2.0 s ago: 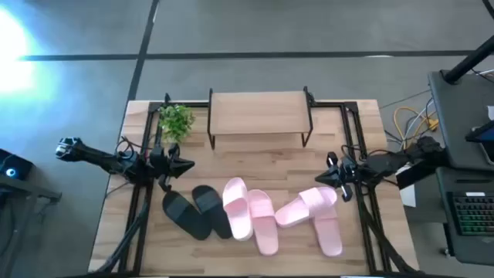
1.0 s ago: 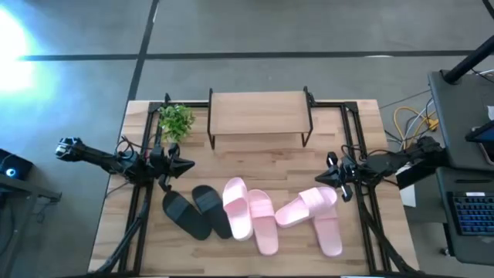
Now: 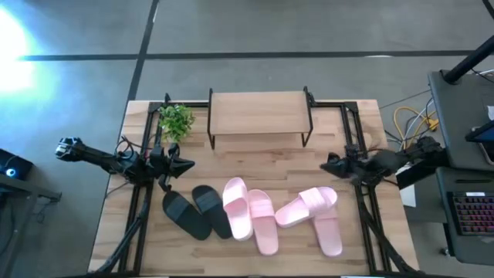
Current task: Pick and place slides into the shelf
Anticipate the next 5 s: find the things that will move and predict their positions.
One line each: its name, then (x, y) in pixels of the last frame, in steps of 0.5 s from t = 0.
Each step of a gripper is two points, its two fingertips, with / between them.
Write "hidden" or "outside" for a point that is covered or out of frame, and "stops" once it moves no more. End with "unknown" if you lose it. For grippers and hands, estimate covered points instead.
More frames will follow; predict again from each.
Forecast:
robot's left gripper: (196, 166)/(196, 166) (196, 166)/(196, 166) (170, 146)/(170, 146) (150, 131)/(150, 131) (144, 132)/(144, 132) (192, 145)/(192, 145) (190, 156)/(190, 156) (190, 159)/(190, 159) (190, 158)/(190, 158) (190, 162)/(190, 162) (190, 163)/(190, 163)
robot's right gripper: (321, 167)/(321, 167) (335, 166)/(335, 166) (297, 147)/(297, 147) (287, 141)/(287, 141) (264, 150)/(264, 150) (269, 150)/(271, 149) (278, 184)/(285, 180) (303, 207)/(311, 201) (289, 216)/(296, 210) (294, 213)/(300, 206) (307, 197)/(314, 195)

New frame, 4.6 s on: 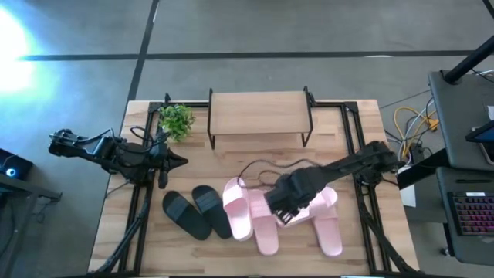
pink slide sandal: (306, 206) (306, 206) (306, 206) (305, 205) (301, 203) (283, 172) (264, 141) (250, 115) (255, 109) (253, 112) (252, 113)
robot's left gripper: (190, 163)/(190, 163) (190, 163)/(190, 163) (190, 163)/(190, 163) (190, 163)/(190, 163) (190, 163)/(190, 163) (191, 161)/(191, 161) (191, 160)/(191, 160) (192, 148)/(192, 148) (195, 148)/(195, 148) (196, 148)/(196, 148) (194, 141)/(194, 141)
robot's right gripper: (296, 207)/(302, 201) (308, 195)/(314, 194) (319, 196)/(325, 197) (312, 204)/(318, 204) (305, 198)/(305, 198) (294, 158)/(294, 158) (271, 118)/(271, 118) (258, 111)/(258, 111) (262, 100)/(263, 100) (261, 105)/(265, 101) (257, 102)/(260, 96)

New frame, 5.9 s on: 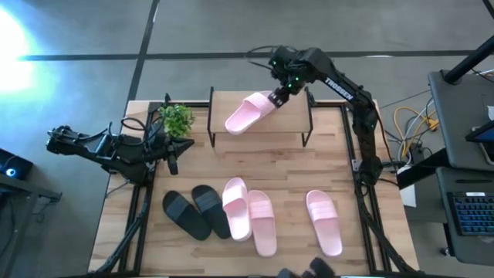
pink slide sandal: (252, 113) (250, 112) (247, 111) (244, 110) stops
robot's left gripper: (193, 141)/(193, 141) (193, 141)/(193, 141) (193, 141)/(193, 141) (194, 142)/(194, 142) (196, 143)/(196, 143) (196, 143)/(196, 143) (198, 144)/(198, 144) (200, 146)/(200, 146) (205, 149)/(205, 149) (203, 145)/(203, 145) (203, 145)/(203, 145)
robot's right gripper: (280, 102)/(286, 96) (275, 117)/(276, 117) (269, 112)/(269, 112) (259, 106)/(260, 106) (257, 99)/(257, 99) (279, 123)/(280, 123) (310, 174)/(310, 174) (335, 210)/(335, 210) (334, 217)/(335, 216) (336, 211)/(341, 208) (326, 215)/(330, 204)

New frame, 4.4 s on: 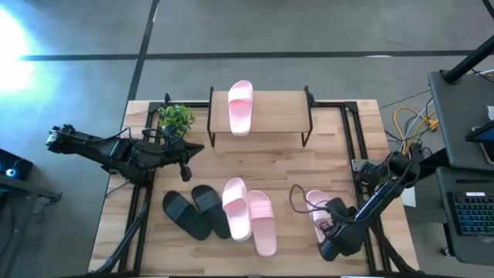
pink slide sandal: (325, 223) (325, 223) (325, 223) (323, 222) (322, 221) (320, 220) (307, 196) (284, 140) (275, 108) (269, 106) (269, 107)
robot's left gripper: (203, 146)/(203, 146) (203, 145)/(203, 145) (203, 145)/(203, 145) (202, 141)/(202, 141) (202, 139)/(202, 139) (202, 137)/(202, 137) (203, 138)/(203, 138) (203, 138)/(203, 138) (203, 135)/(203, 135) (207, 126)/(207, 126) (211, 124)/(211, 124)
robot's right gripper: (344, 213)/(348, 212) (325, 214)/(330, 204) (327, 216)/(330, 205) (326, 225)/(329, 213) (326, 214)/(329, 203) (323, 205)/(324, 203) (311, 181)/(311, 181) (288, 122)/(288, 122) (276, 93)/(276, 93) (272, 95)/(272, 95) (270, 104)/(272, 99)

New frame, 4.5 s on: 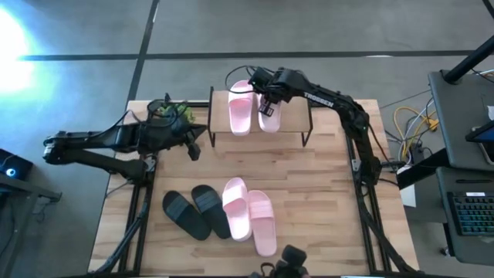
robot's left gripper: (207, 126)/(207, 126) (211, 124)/(211, 124) (216, 119)/(216, 119) (218, 103)/(218, 103) (225, 102)/(225, 102) (230, 100)/(230, 100) (226, 111)/(226, 111) (211, 108)/(211, 108) (203, 146)/(203, 146) (200, 168)/(200, 168) (198, 173)/(198, 173)
robot's right gripper: (272, 95)/(272, 95) (270, 104)/(272, 99) (273, 101)/(278, 92) (288, 101)/(294, 92) (288, 99)/(294, 91) (288, 100)/(294, 93) (296, 105)/(301, 98) (287, 130)/(290, 121) (287, 164)/(287, 155) (281, 207)/(281, 197) (269, 222)/(271, 213)

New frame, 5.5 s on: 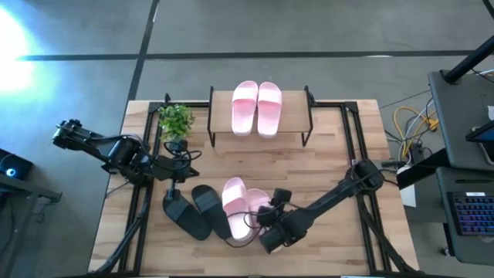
pink slide sandal: (263, 220) (266, 204) (285, 178) (290, 172) stops
pink slide sandal: (237, 209) (237, 201) (241, 198) (241, 198) (241, 198) (242, 198) (247, 196) (254, 193) (262, 190) (270, 188) (270, 188)
robot's left gripper: (198, 173)/(198, 173) (198, 173)/(198, 173) (200, 172)/(200, 172) (200, 172)/(200, 172) (199, 178)/(199, 178) (221, 192)/(221, 192) (228, 202)/(228, 202) (248, 187)/(248, 187) (245, 175)/(245, 175) (210, 186)/(210, 186) (185, 213)/(185, 213)
robot's right gripper: (266, 210)/(268, 201) (269, 186)/(269, 185) (293, 167)/(293, 167) (293, 166)/(296, 162) (286, 174)/(291, 169) (289, 166)/(289, 166) (287, 169)/(288, 169) (287, 168)/(287, 168) (287, 169)/(287, 169) (262, 187)/(262, 187) (248, 200)/(248, 200)

